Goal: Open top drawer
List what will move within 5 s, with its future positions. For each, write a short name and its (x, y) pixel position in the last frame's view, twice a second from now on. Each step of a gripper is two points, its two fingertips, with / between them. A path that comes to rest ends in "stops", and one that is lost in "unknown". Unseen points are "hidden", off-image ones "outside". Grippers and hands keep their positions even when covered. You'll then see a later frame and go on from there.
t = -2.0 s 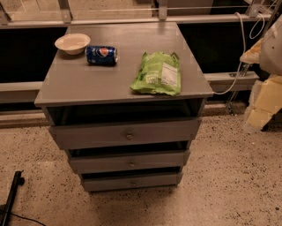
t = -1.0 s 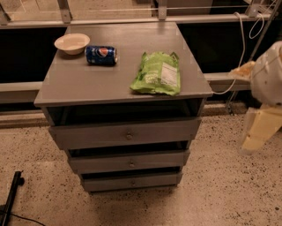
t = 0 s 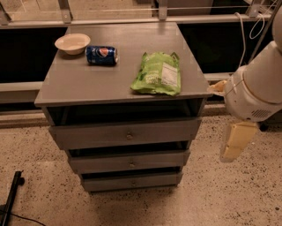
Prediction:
robot gripper: (208, 90)/(225, 160) (202, 95)/(219, 163) (196, 101)/(214, 166) (190, 106)/(207, 168) (182, 110)/(197, 167) (174, 109)/(187, 163) (167, 105)/(178, 153) (167, 105)/(178, 154) (169, 105)/(180, 154) (168, 107)/(179, 154) (167, 110)/(177, 151)

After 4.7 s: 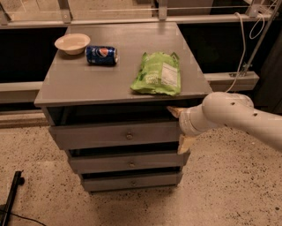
grey wooden drawer with knob: (126, 125) (126, 125) (126, 125) (126, 125) (126, 126) (125, 127) (126, 127) (126, 127) (126, 127) (126, 129) (126, 131)
robot gripper: (167, 107)/(179, 154) (167, 111)/(176, 150) (167, 115)/(173, 146) (167, 115)/(172, 144) (167, 117)/(174, 147) (168, 117)/(177, 153) (169, 111)/(181, 158) (167, 114)/(177, 154) (165, 118)/(171, 148) (165, 124)/(171, 149) (165, 128)/(171, 150)

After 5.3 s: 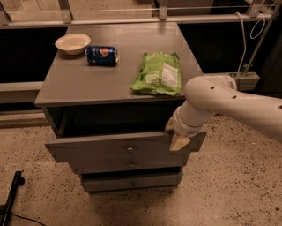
grey wooden drawer with knob: (126, 132) (126, 132) (126, 132) (126, 132) (126, 132) (126, 135) (126, 136) (126, 137) (126, 138) (126, 138) (126, 141)
robot gripper: (166, 130)/(171, 150) (165, 126)/(177, 160) (165, 125)/(178, 163) (165, 127)/(176, 161) (166, 128)/(175, 159) (164, 133)/(176, 164) (163, 136)/(177, 167) (159, 134)/(180, 170) (156, 133)/(183, 173) (160, 137)/(181, 173) (161, 144)/(175, 171)

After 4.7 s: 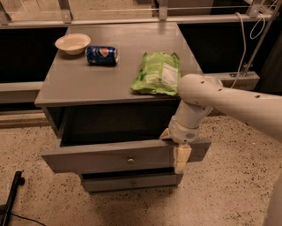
grey wooden drawer with knob: (126, 138) (126, 143) (127, 148) (127, 151) (127, 151) (127, 151) (127, 151) (127, 152) (127, 152) (127, 154) (126, 156)
robot gripper: (160, 138)/(178, 173) (162, 147)/(173, 170) (163, 155)/(173, 173) (157, 153)/(178, 178) (150, 143)/(171, 167) (149, 142)/(159, 155) (147, 148)/(150, 151) (139, 158)/(143, 161) (134, 165)/(142, 167) (134, 167)/(139, 169) (135, 168)/(139, 173)

